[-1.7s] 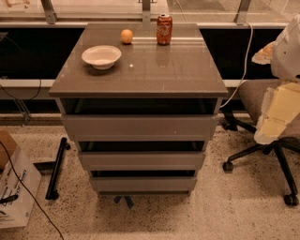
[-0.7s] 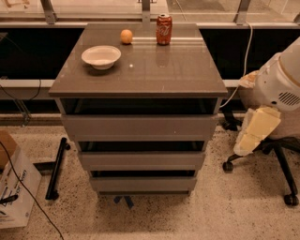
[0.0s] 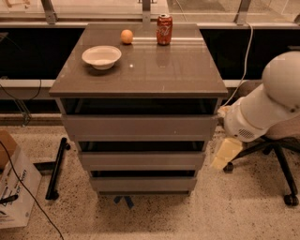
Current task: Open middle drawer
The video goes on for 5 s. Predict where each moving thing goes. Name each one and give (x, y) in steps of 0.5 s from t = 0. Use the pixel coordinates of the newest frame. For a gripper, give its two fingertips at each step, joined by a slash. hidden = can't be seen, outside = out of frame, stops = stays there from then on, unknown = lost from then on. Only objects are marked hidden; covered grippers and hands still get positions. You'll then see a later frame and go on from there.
robot gripper: (219, 111)/(215, 168) (214, 115)/(208, 170) (209, 119)/(201, 172) (202, 127)/(194, 178) (196, 136)/(190, 184) (191, 143)/(186, 188) (187, 149)/(182, 190) (186, 149)/(179, 188) (185, 149)/(177, 185) (180, 148)/(174, 181) (183, 160)/(179, 181)

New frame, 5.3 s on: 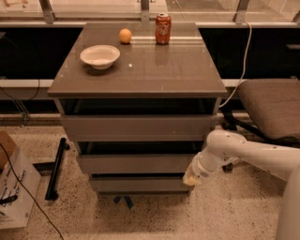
gray drawer: (141, 158) (141, 158) (141, 158) (141, 158) (141, 158) (141, 158) (141, 158) (141, 159) (141, 160) (141, 163) (141, 165)
robot gripper: (187, 173)/(185, 182) (186, 178)/(186, 190) (185, 172)/(184, 192) (183, 161)/(181, 191) (182, 150)/(179, 190) (181, 151)/(178, 186) (182, 152)/(177, 181) (182, 154)/(178, 175) (182, 157)/(179, 173) (182, 161)/(180, 175) (183, 165)/(180, 186)

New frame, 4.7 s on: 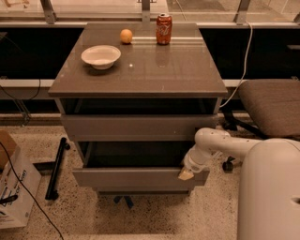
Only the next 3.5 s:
gray drawer: (141, 165) (141, 166) (141, 168) (141, 170) (141, 175) (141, 179) (141, 182) (141, 183)
robot gripper: (182, 164)/(180, 178) (183, 165)/(181, 190) (185, 169)/(182, 198) (185, 174)/(183, 202) (183, 184)/(182, 201) (183, 191)/(182, 210) (186, 198)/(182, 225) (188, 203)/(181, 236)

